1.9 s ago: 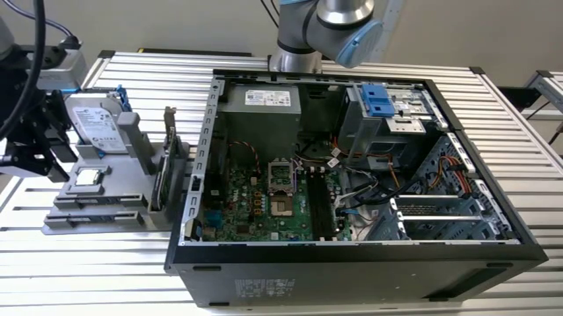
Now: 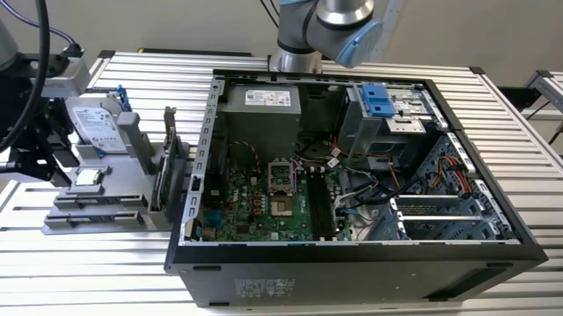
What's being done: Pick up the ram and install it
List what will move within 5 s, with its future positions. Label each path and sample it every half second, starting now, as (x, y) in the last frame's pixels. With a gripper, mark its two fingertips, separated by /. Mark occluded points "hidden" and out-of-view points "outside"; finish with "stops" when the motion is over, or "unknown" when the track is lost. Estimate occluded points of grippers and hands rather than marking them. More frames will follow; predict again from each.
gripper: (51, 196)/(71, 148) (51, 197)/(71, 149) (51, 198)/(72, 150) (52, 198)/(72, 150) (52, 199)/(73, 151) (53, 200)/(73, 152) (55, 201)/(74, 154) (56, 203)/(75, 155) (57, 204)/(76, 157) stops

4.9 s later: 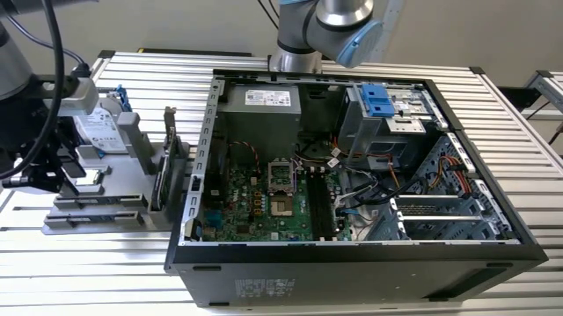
gripper: (59, 206)/(78, 159) (60, 208)/(79, 161) (62, 209)/(80, 162) (63, 210)/(81, 163) (64, 211)/(81, 165) (64, 212)/(82, 165) stops

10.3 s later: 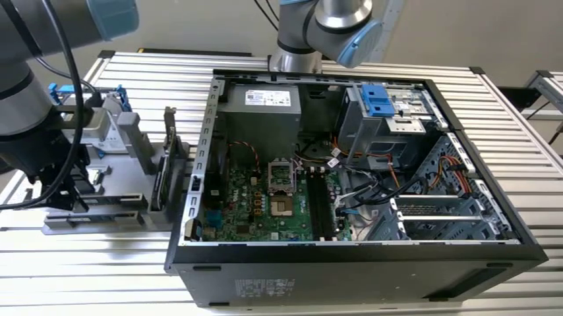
gripper: (71, 222)/(87, 176) (72, 223)/(88, 177) (73, 225)/(89, 179) (73, 227)/(89, 181) (73, 231)/(89, 184) (73, 235)/(89, 188) (75, 236)/(90, 189) (76, 238)/(91, 191) stops

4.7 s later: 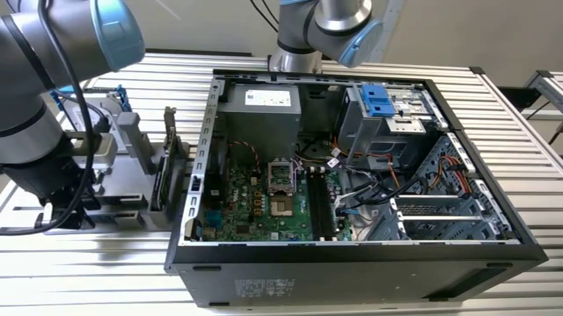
gripper: (79, 240)/(93, 193) (79, 240)/(94, 194) (80, 241)/(94, 194) (80, 240)/(94, 194) (91, 220)/(91, 220) (91, 220)/(91, 220) (91, 220)/(91, 220) (91, 220)/(91, 220) (90, 219)/(90, 219) stops

